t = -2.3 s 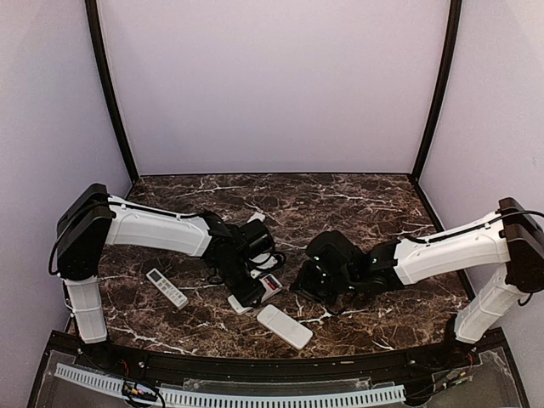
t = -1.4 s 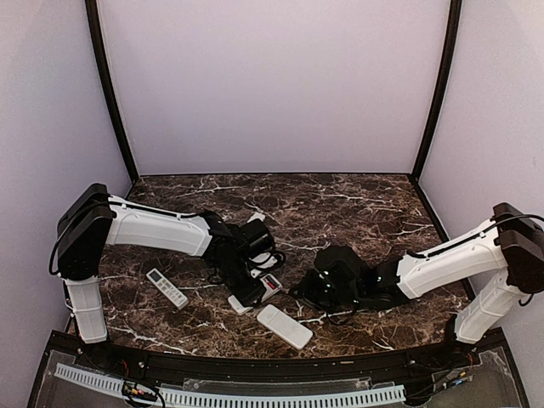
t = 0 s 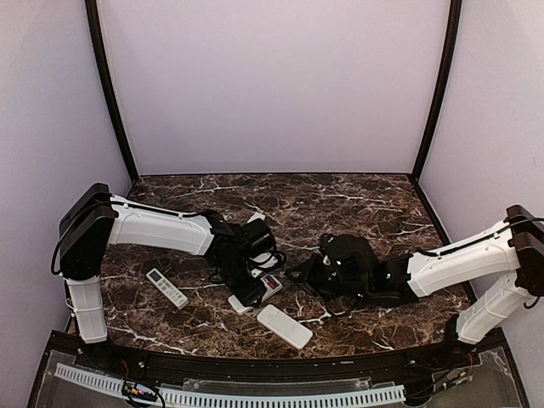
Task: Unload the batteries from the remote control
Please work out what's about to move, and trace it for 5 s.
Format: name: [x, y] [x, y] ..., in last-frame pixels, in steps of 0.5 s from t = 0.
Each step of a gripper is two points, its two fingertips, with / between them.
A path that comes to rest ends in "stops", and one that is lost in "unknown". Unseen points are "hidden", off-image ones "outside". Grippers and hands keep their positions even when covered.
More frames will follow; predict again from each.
clear-handled screwdriver: [294, 274] [300, 284] [300, 289] [300, 290] [300, 290] [300, 289] [300, 289] [299, 288] stops
robot's right gripper: [287, 272]/[289, 274] [296, 284]/[298, 286] [297, 288]/[299, 290] [297, 290]/[299, 292] [296, 287]/[298, 289] stops

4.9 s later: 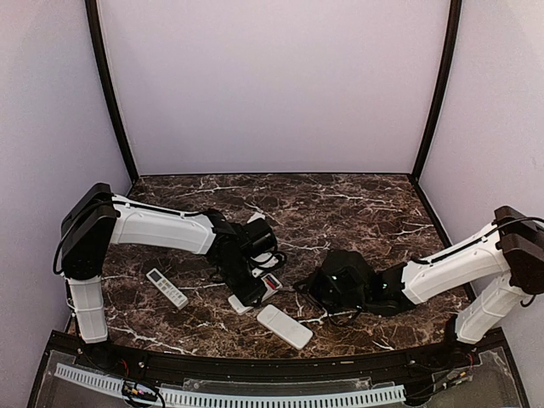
clear-handled screwdriver: [300, 287] [298, 274] [302, 272] [305, 273] [301, 274] [294, 269] [292, 269] [293, 277] [292, 277] [299, 276] [309, 267]
robot's left gripper: [246, 292]/[258, 305] [246, 292]/[258, 305] [246, 292]/[258, 306] [248, 290]/[258, 306] [250, 289]/[258, 306] [249, 289]/[258, 306] [249, 289]/[258, 306] [249, 289]/[258, 306] [249, 289]/[258, 305] [249, 288]/[258, 305] [249, 278]/[258, 295]
robot's right gripper: [295, 286]/[297, 287] [294, 275]/[296, 276] [302, 270]/[304, 271] [308, 269]/[310, 270] [297, 272]/[300, 273] [289, 269]/[292, 269] [289, 273]/[292, 273] [288, 279]/[291, 280] [291, 279]/[293, 280] [297, 278]/[299, 279] [314, 262]/[316, 263]

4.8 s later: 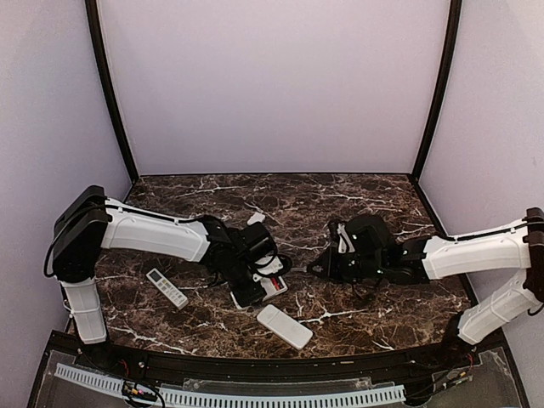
wide white remote control: [259, 292] [259, 282] [258, 276] [258, 277] [257, 278] [258, 278] [256, 277] [237, 268] stops
clear-handled screwdriver: [309, 269] [307, 262] [304, 258] [300, 261] [297, 264] [300, 265] [306, 265] [327, 255] [325, 271] [321, 284] [316, 289]
red battery: [275, 284] [275, 275] [275, 271] [275, 272] [273, 275] [264, 293] [256, 308] stops
dark purple battery: [280, 283] [279, 275] [279, 270] [278, 271] [277, 273] hidden hidden [256, 244] stops
robot's left gripper: [249, 284]/[258, 301] [248, 266]/[256, 285] [248, 266]/[255, 286] [248, 268]/[255, 288] [247, 270]/[254, 290] [247, 274]/[254, 294] [245, 269]/[254, 286] [227, 268]/[242, 277] [225, 265]/[246, 273] [206, 246]/[233, 250] [158, 266]/[187, 257]
robot's right gripper: [309, 268]/[311, 269] [310, 263]/[313, 263] [302, 259]/[304, 259] [296, 263]/[298, 263] [295, 265]/[297, 265] [292, 271]/[294, 271] [307, 261]/[309, 262] [327, 252]/[329, 253] [326, 273]/[328, 273] [319, 277]/[323, 278] [318, 280]/[336, 284]

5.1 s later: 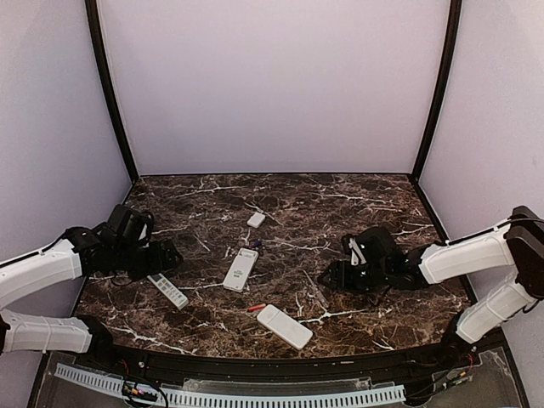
slim white remote with display: [167, 288] [167, 288] [168, 288] [170, 284] [171, 271] [178, 255] [205, 228] [216, 217] [216, 217] [217, 216] [238, 230]
white battery cover: hidden hidden hidden hidden hidden hidden [214, 246] [215, 245] [216, 245] [217, 244] [241, 254]
robot's left gripper: [154, 269]/[182, 259] [145, 291]/[169, 278] [153, 287]/[177, 275] [159, 278]/[178, 272] [160, 277]/[172, 274] [174, 239]/[183, 234] [213, 202]/[214, 200] [217, 190]/[214, 189] [217, 188]/[213, 188] [219, 191]/[215, 191] [202, 188]/[210, 185]
robot's right gripper: [319, 279]/[338, 282] [322, 269]/[341, 272] [323, 269]/[342, 272] [324, 269]/[342, 272] [324, 267]/[342, 271] [311, 255]/[327, 255] [247, 237]/[262, 230] [208, 249]/[219, 240] [200, 249]/[205, 243] [202, 248]/[206, 243] [229, 260]/[237, 254]

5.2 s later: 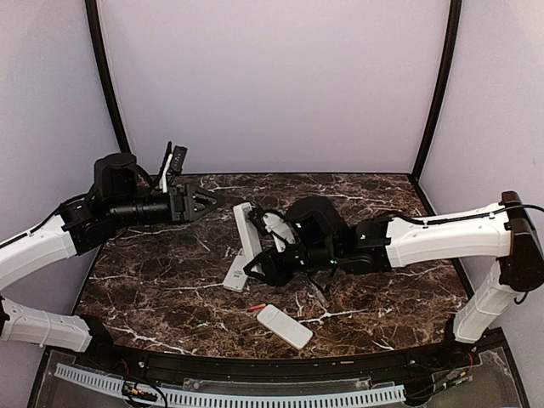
slim white remote with display: [250, 239] [249, 248] [246, 252] [242, 249] [239, 246] [239, 235] [240, 232] [238, 229] [235, 231] [231, 223] [230, 218]
white battery cover: [255, 260] [258, 266] [256, 267] [255, 264] [254, 261] [258, 250] [259, 247] [258, 244] [255, 246] [252, 236] [252, 231]
robot's left gripper: [212, 205]/[224, 200] [230, 221]/[239, 216] [233, 232]/[241, 228] [236, 235]/[240, 233] [222, 231]/[226, 227] [216, 213]/[218, 210] [218, 211]/[219, 208] [214, 206]/[214, 202] [210, 209]/[210, 205] [206, 201]/[205, 197] [206, 198]/[205, 194]
robot's right gripper: [246, 271]/[255, 264] [254, 282]/[265, 274] [253, 283]/[263, 274] [255, 284]/[265, 275] [254, 274]/[284, 258] [251, 246]/[269, 251] [250, 241]/[258, 246] [252, 239]/[257, 242] [256, 244]/[259, 247] [250, 242]/[261, 250] [244, 218]/[253, 227]

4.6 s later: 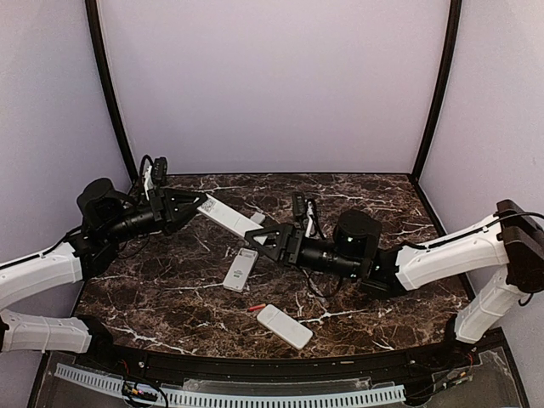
slim white remote with display: [230, 219] [230, 217] [230, 215] [230, 218] [230, 221] [230, 221] [231, 221] [232, 222] [232, 223] [231, 226] [220, 243]
white battery cover: [252, 232] [252, 230] [252, 228] [253, 231] [255, 234] [261, 236] [264, 237] [266, 238] [268, 240] [272, 240] [280, 229]
robot's left gripper: [206, 200]/[205, 196] [206, 198]/[205, 195] [207, 200]/[206, 196] [206, 200]/[205, 196] [206, 202]/[205, 198] [205, 202]/[205, 198] [205, 202]/[205, 198] [205, 202]/[205, 198] [205, 202]/[204, 198] [204, 206]/[204, 202] [195, 223]/[196, 219]
robot's right gripper: [246, 236]/[257, 245] [242, 219]/[251, 227] [242, 224]/[244, 227] [244, 226]/[245, 228] [250, 232]/[253, 236] [257, 236]/[259, 240] [260, 236]/[262, 239] [262, 237]/[263, 240] [262, 241]/[264, 243] [265, 241]/[265, 241] [283, 227]/[284, 227]

